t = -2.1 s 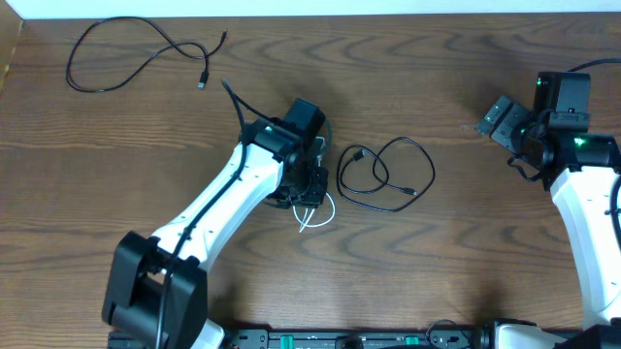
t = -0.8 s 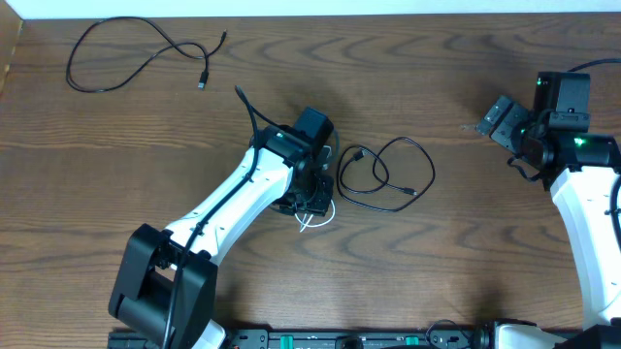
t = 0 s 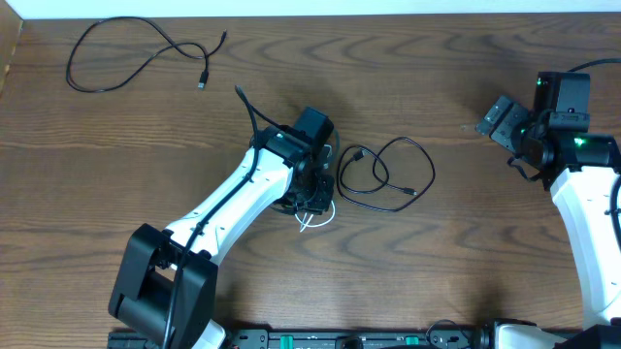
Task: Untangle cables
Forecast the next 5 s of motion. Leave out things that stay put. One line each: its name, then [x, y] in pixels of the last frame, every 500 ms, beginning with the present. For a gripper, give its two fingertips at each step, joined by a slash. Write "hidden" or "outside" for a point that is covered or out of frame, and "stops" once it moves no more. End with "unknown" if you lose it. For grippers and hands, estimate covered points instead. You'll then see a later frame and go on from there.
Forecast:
white cable: [313, 188] [293, 148] [272, 109] [201, 56] hidden [10, 174] [11, 161] [17, 144] [25, 128] [29, 120] [29, 120]
robot's left gripper: [312, 206]/[323, 208] [315, 204]/[317, 204] [265, 84]/[267, 85] outside outside outside [8, 108]/[10, 107] [46, 97]/[48, 96] [41, 104]/[49, 99] [8, 154]/[20, 143] [38, 93]/[74, 67]

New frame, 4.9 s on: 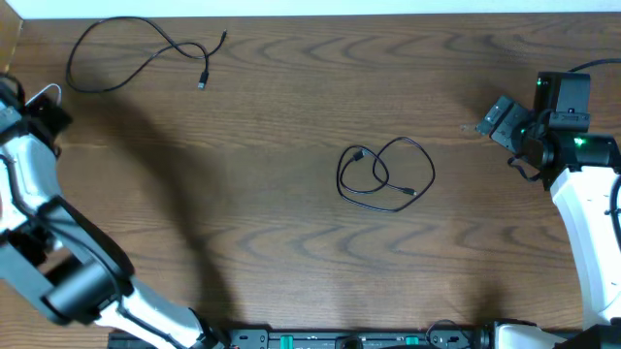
black cable: [383, 175] [383, 175] [383, 175] [383, 175] [383, 175] [383, 175] [383, 175] [379, 175] [374, 176] [369, 167] [358, 143]
robot's left gripper: [25, 129]/[55, 106] [205, 88]/[231, 65] [316, 141]/[352, 142] [332, 160]/[353, 164] [339, 160]/[347, 161] [338, 162]/[346, 163] [334, 170]/[342, 172] [327, 170]/[335, 171] [323, 170]/[336, 172] [326, 171]/[328, 171] [328, 94]/[330, 94]

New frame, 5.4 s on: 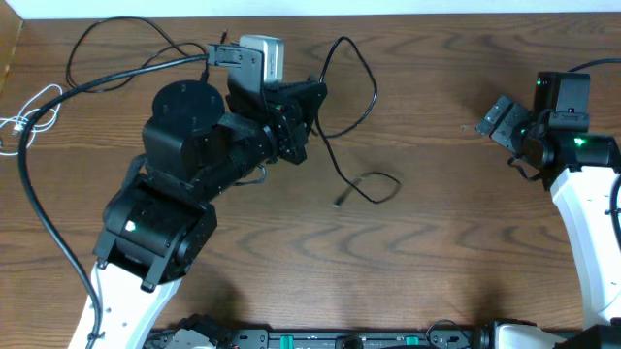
black cable: [349, 123] [315, 112] [287, 112] [285, 120] [288, 155] [297, 175] [291, 175] [291, 178] [287, 183] [286, 186] [288, 189]
robot's left gripper: [321, 86]/[323, 87] [287, 74]/[289, 74] [269, 68]/[271, 66] [263, 66]/[264, 65] [231, 100]/[235, 94] [229, 136]/[260, 97] [273, 148]/[293, 105] [279, 139]/[287, 108] [278, 143]/[286, 116] [285, 141]/[290, 128] [286, 141]/[289, 129]
robot's right gripper: [489, 116]/[533, 144] [479, 111]/[520, 140] [333, 161]/[361, 138] [310, 164]/[319, 151] [311, 156]/[311, 156] [303, 171]/[303, 171] [283, 162]/[283, 162] [281, 163]/[281, 163] [282, 176]/[282, 176] stops

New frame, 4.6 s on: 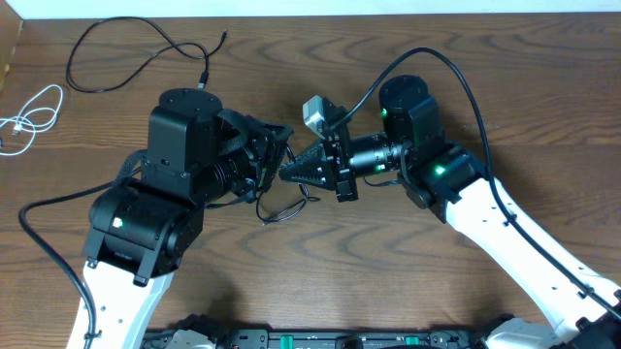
black cable: [286, 186] [289, 189] [282, 191] [213, 180] [132, 188] [79, 189] [116, 174] [128, 166] [124, 163] stops
robot's left gripper: [286, 141]/[290, 128] [286, 141]/[289, 129] [284, 136]/[284, 134] [196, 124]/[196, 122] [80, 131]/[80, 129] [76, 155]/[76, 153] [145, 137]/[146, 136] [147, 128]/[171, 113] [126, 162]/[144, 121] [110, 228]/[99, 188] [102, 222]/[96, 194]
robot's right gripper: [282, 175]/[282, 175] [282, 171]/[282, 171] [282, 180]/[283, 165] [293, 168]/[313, 140] [297, 163]/[322, 140] [299, 158]/[327, 136] [301, 154]/[332, 132] [302, 156]/[333, 135] stops

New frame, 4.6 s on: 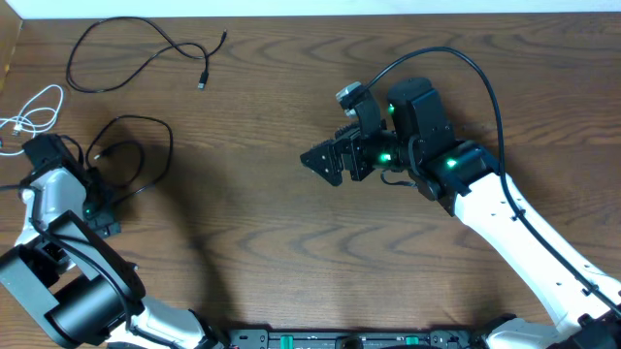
robot's left gripper: [106, 230]/[94, 192] [98, 214]/[95, 198] [85, 195]/[86, 193] [95, 164]/[96, 163] [91, 160]/[106, 134] [125, 116]/[134, 83] [196, 104]/[215, 88] [168, 187]/[216, 168] [151, 195]/[201, 175] stops
robot's right gripper: [303, 158]/[334, 137] [303, 158]/[335, 138] [303, 158]/[335, 138] [303, 158]/[335, 138] [303, 158]/[335, 138] [313, 159]/[346, 142] [433, 159]/[483, 160] [480, 197]/[539, 196] [470, 200]/[526, 201] [465, 238]/[520, 241] [465, 252]/[520, 257]

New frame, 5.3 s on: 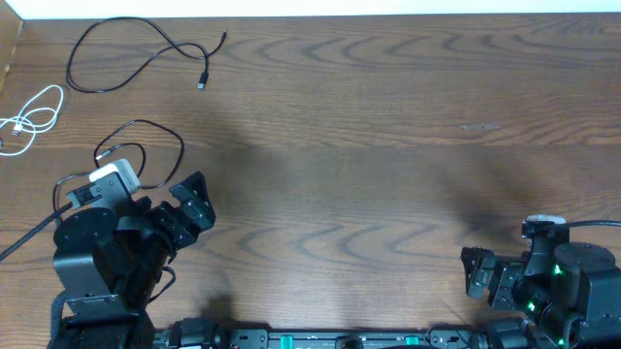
robot's left gripper: [151, 195]/[201, 174] [151, 195]/[201, 175] [151, 195]/[201, 175] [151, 195]/[201, 175] [151, 195]/[201, 175] [151, 195]/[201, 175] [151, 195]/[201, 175] [151, 195]/[201, 175] [151, 195]/[201, 175] [155, 207]/[205, 185] [162, 216]/[213, 198]
robot's right gripper: [465, 252]/[520, 257] [476, 223]/[533, 228] [472, 193]/[531, 187] [465, 193]/[522, 187] [468, 196]/[524, 192] stops

